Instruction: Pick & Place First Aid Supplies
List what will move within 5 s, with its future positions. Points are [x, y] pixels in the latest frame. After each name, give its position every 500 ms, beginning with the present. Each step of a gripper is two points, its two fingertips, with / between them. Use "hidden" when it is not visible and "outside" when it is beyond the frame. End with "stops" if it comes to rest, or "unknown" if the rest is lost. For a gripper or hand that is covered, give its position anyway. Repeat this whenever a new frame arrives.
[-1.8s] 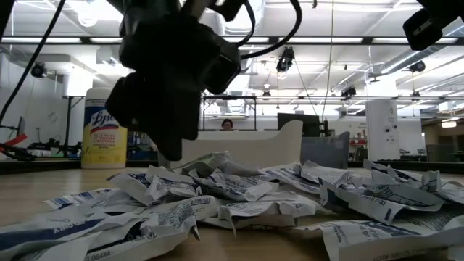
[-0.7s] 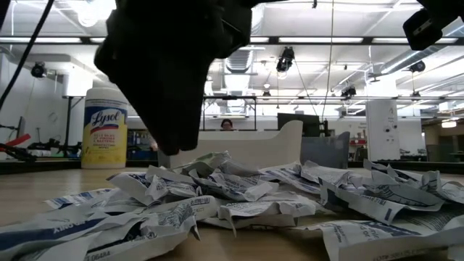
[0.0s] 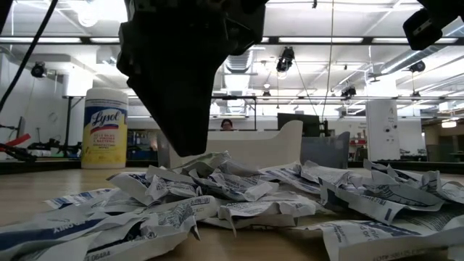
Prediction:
pale green first aid packet: [204, 165] [204, 165] [200, 170] [196, 174] [193, 177] [190, 178] [187, 154] [281, 14] [283, 34] [273, 59] [248, 91]
robot's left gripper: [184, 154]/[195, 155] [186, 154]/[197, 154] [181, 167]/[191, 169] [181, 167]/[192, 170] [174, 174]/[182, 177] [175, 173]/[178, 174] [189, 146]/[189, 146] [284, 2]/[284, 2] outside [266, 60]/[266, 60] [244, 84]/[244, 84]

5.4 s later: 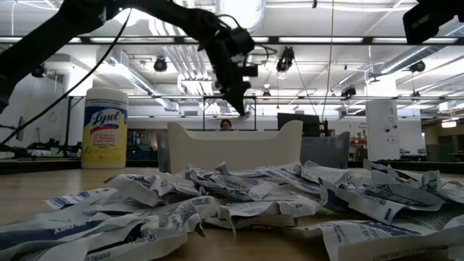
pale green first aid packet: [244, 117] [246, 131] hidden hidden hidden hidden hidden hidden hidden hidden hidden
robot's left gripper: [240, 112]/[240, 112] [242, 128]/[242, 128] [242, 140]/[242, 140] [242, 140]/[242, 140] [239, 133]/[240, 135] [208, 89]/[212, 87] [194, 45]/[202, 37] [194, 92]/[207, 83] [144, 148]/[141, 146] [159, 163]/[158, 164] [165, 162]/[164, 163]

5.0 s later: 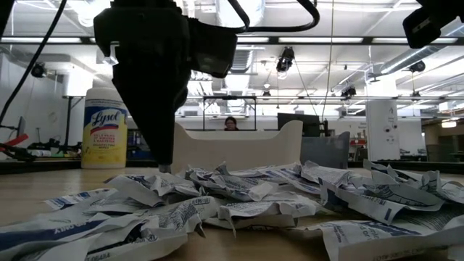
thin pale first aid packet: hidden hidden [157, 178] [157, 178] [158, 179] [160, 179] [160, 179] [160, 177] [160, 173] [160, 169] [152, 113]
robot's left gripper: [165, 162]/[164, 163] [163, 165]/[162, 166] [158, 175]/[156, 176] [157, 176]/[157, 176] [161, 174]/[161, 174] [162, 172]/[162, 172] [163, 171]/[163, 171] [161, 172]/[163, 172] [151, 183]/[152, 185] [158, 179]/[159, 179] [148, 100]/[148, 100]

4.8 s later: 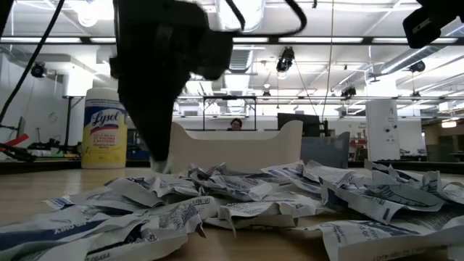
thin pale first aid packet: [160, 166] [149, 87] hidden [239, 55] [247, 98] [253, 121] hidden hidden hidden hidden hidden
robot's left gripper: [160, 157]/[160, 157] [202, 13]/[202, 13] [242, 0]/[242, 0] [235, 47]/[235, 47] [244, 95]/[244, 95] [250, 118]/[250, 118] [247, 134]/[247, 134] [244, 136]/[244, 136] [241, 138]/[246, 137] [235, 99]/[243, 91] [208, 58]/[217, 44]

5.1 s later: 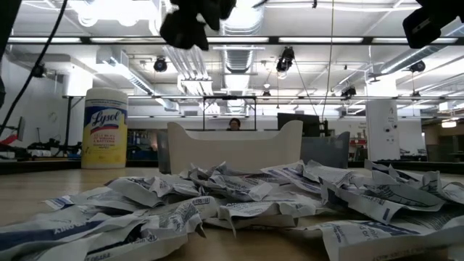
robot's left gripper: [204, 50]/[213, 34] [191, 45]/[200, 22] [215, 79]/[225, 46] [203, 88]/[220, 55] [155, 114]/[171, 107] [157, 130]/[174, 124] [153, 154]/[174, 147] [158, 168]/[179, 162] [158, 174]/[181, 168] [148, 176]/[170, 172] [151, 186]/[174, 182]

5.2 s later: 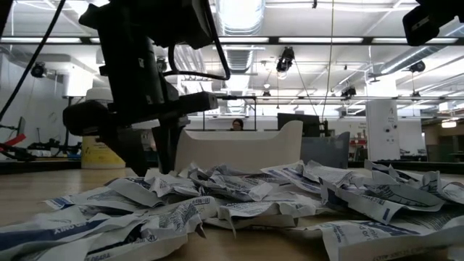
small white first aid packet: [146, 177] [97, 186] [94, 187] [92, 187] [92, 187] [89, 187] [96, 178] [150, 129] [205, 80] [249, 48] [252, 69]
robot's left gripper: [144, 187]/[167, 185] [76, 156]/[100, 160] [112, 153]/[137, 151] [99, 172]/[125, 170] [87, 180]/[113, 180] [88, 192]/[108, 194] [90, 190]/[99, 191] [104, 170]/[109, 171] [188, 90]/[190, 88] [249, 45]/[251, 45] [246, 87]/[247, 87]

